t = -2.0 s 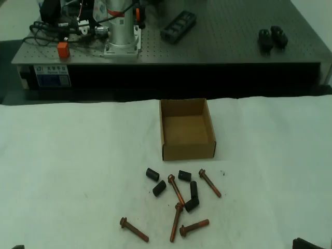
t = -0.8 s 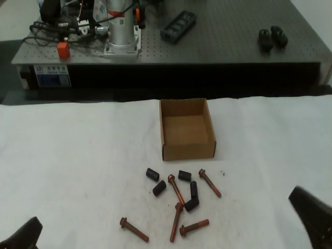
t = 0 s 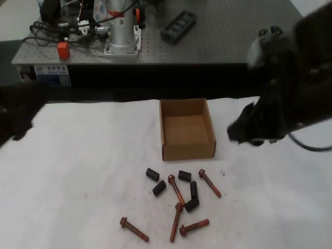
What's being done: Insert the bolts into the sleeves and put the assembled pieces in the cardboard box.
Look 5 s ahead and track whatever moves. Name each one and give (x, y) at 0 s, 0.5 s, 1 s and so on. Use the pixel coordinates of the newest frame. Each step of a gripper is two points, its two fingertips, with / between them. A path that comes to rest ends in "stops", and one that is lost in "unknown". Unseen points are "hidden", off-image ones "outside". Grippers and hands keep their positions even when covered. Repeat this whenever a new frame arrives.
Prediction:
copper flange bolt: (210, 183) (210, 183) (210, 183) (209, 184) (232, 155) (263, 159) (272, 159) (271, 159) (271, 159) (259, 118) (243, 61)
black sleeve: (159, 188) (159, 188) (159, 188) (159, 188) (159, 188) (158, 188) (155, 182) (155, 182) (156, 185) (170, 158) (188, 122)
left gripper: (47, 95)/(44, 86) (90, 139)/(90, 130) (90, 139)/(90, 130) (93, 136)/(93, 126) (143, 149)/(154, 148) (163, 195)/(170, 184) (164, 192)/(160, 179) (161, 187)/(155, 175) (159, 195)/(155, 182) (173, 169)/(169, 157) (192, 133)/(188, 123)
right gripper: (230, 137)/(229, 129) (209, 193)/(219, 185) (203, 190)/(212, 184) (204, 188)/(210, 184) (230, 157)/(234, 153) (260, 160)/(265, 155) (269, 160)/(274, 155) (268, 161)/(273, 155) (268, 161)/(273, 155) (256, 117)/(261, 111) (238, 56)/(243, 51)

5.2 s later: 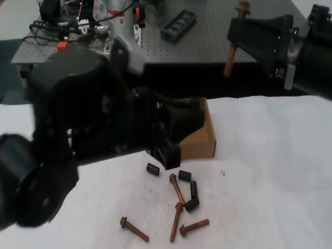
copper flange bolt: (236, 39) (217, 40) (211, 62) (203, 93) (194, 79) (193, 81) (198, 117) hidden hidden hidden hidden
black sleeve: (195, 107) (204, 103) (204, 103) (201, 99) (194, 68) (193, 74) hidden hidden hidden hidden hidden
left gripper: (200, 119)/(196, 109) (210, 118)/(205, 105) (209, 117)/(205, 105) (208, 113)/(203, 100) (200, 76)/(194, 67) (196, 78)/(190, 73) (200, 113)/(194, 111) (184, 105)/(178, 101) (163, 85)/(157, 79) (141, 70)/(134, 61) (117, 75)/(112, 66)
right gripper: (231, 32)/(237, 26) (212, 33)/(217, 26) (206, 56)/(211, 48) (201, 80)/(210, 69) (236, 103)/(242, 91) (267, 124)/(269, 115) (271, 132)/(273, 123) (245, 145)/(250, 137) (213, 159)/(220, 154) (187, 175)/(198, 172) (189, 195)/(203, 189)

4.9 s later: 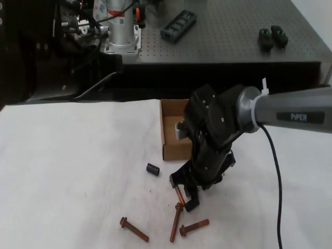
copper flange bolt: (176, 222) (176, 222) (176, 222) (176, 222) (176, 222) (176, 222) (176, 222) (176, 222) (172, 200) (184, 161) (208, 118)
black sleeve: (194, 189) (198, 192) (216, 178) (255, 206) (278, 224) (277, 228) (275, 234) hidden hidden hidden (228, 206)
left gripper: (119, 67)/(112, 59) (106, 105)/(113, 95) (126, 174)/(139, 172) (153, 192)/(167, 196) (170, 207)/(183, 214) (170, 214)/(183, 222) (172, 219)/(182, 224) (174, 221)/(181, 223) (169, 199)/(176, 202) (183, 157)/(187, 156) (211, 110)/(209, 103)
right gripper: (188, 196)/(203, 189) (193, 195)/(201, 191) (211, 179)/(220, 177) (251, 211)/(260, 209) (275, 231)/(284, 229) (274, 234)/(283, 231) (272, 238)/(280, 235) (270, 245)/(278, 244) (269, 248)/(277, 248) (255, 239)/(261, 236) (229, 223)/(233, 214)

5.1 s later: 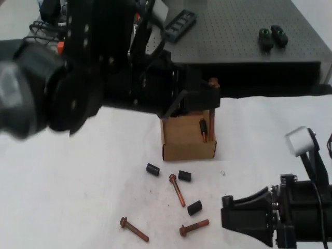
copper flange bolt: (213, 109) (216, 95) (216, 98) (216, 101) (211, 103) (202, 105) (194, 120) (194, 131) (194, 131) hidden hidden
black sleeve: (228, 206) (213, 168) (213, 156) (214, 144) (210, 124) (202, 98) (194, 116) (193, 128) (193, 128) hidden hidden
left gripper: (216, 100)/(213, 92) (220, 87)/(217, 76) (220, 91)/(218, 79) (220, 94)/(218, 83) (203, 82)/(193, 70) (173, 60)/(151, 46) (149, 52)/(131, 38) (149, 52)/(131, 38) (146, 51)/(128, 38) (131, 45)/(114, 31) (125, 43)/(108, 29)
right gripper: (224, 220)/(227, 210) (207, 183)/(210, 171) (207, 171)/(211, 160) (207, 160)/(211, 148) (204, 135)/(209, 126) (198, 102)/(204, 98) (191, 120)/(199, 118) (191, 122)/(203, 121) (184, 113)/(197, 111) (175, 178)/(187, 172) (172, 199)/(184, 191)

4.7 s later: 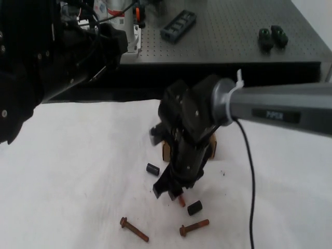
copper flange bolt: (177, 190) (177, 190) (177, 187) (225, 170) (274, 194) (283, 201) (282, 200) (276, 162) (259, 66) (232, 30) (229, 40)
black sleeve: (195, 208) (195, 208) (195, 208) (195, 208) (195, 208) (195, 208) (195, 208) (199, 184) (210, 123) (215, 84) (219, 90)
copper flange bolt: (194, 227) (194, 227) (194, 227) (194, 227) (194, 227) (194, 228) (196, 232) (199, 238) stops
left gripper: (125, 43)/(108, 29) (126, 43)/(108, 29) (126, 63)/(110, 48) (138, 120)/(145, 113) (188, 177)/(187, 166) (199, 208)/(193, 192) (197, 220)/(191, 204) (200, 193)/(196, 181) (214, 136)/(208, 124) (219, 102)/(214, 88) (225, 109)/(219, 93)
right gripper: (172, 199)/(185, 190) (172, 199)/(184, 191) (173, 193)/(181, 188) (221, 172)/(228, 169) (269, 193)/(276, 190) (278, 199)/(285, 195) (278, 199)/(285, 195) (271, 160)/(278, 155) (254, 62)/(260, 55) (228, 24)/(235, 18) (224, 34)/(230, 27)

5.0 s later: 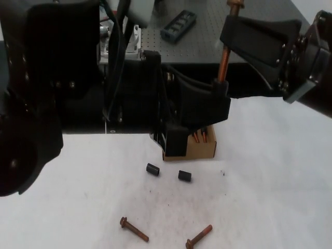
copper flange bolt: (229, 40) (227, 48) (202, 53) (187, 69) (186, 103) (187, 123) (188, 133) (188, 133) hidden hidden hidden
black sleeve: (219, 90) (220, 88) (199, 61) (186, 60) (186, 96) (187, 119) (188, 131) (188, 131) hidden hidden hidden
left gripper: (225, 109)/(219, 93) (225, 107)/(219, 92) (204, 73)/(197, 63) (189, 66)/(185, 60) (184, 101)/(189, 99) (182, 116)/(191, 113) (172, 101)/(182, 97) (137, 87)/(145, 81) (88, 86)/(97, 78) (69, 82)/(77, 73) (71, 83)/(80, 74)
right gripper: (224, 34)/(230, 27) (222, 44)/(228, 37) (256, 44)/(257, 33) (279, 49)/(279, 36) (286, 62)/(290, 50) (288, 66)/(292, 53) (272, 98)/(275, 87) (216, 159)/(223, 153) (192, 209)/(192, 197) (200, 239)/(192, 222) (202, 242)/(196, 231)

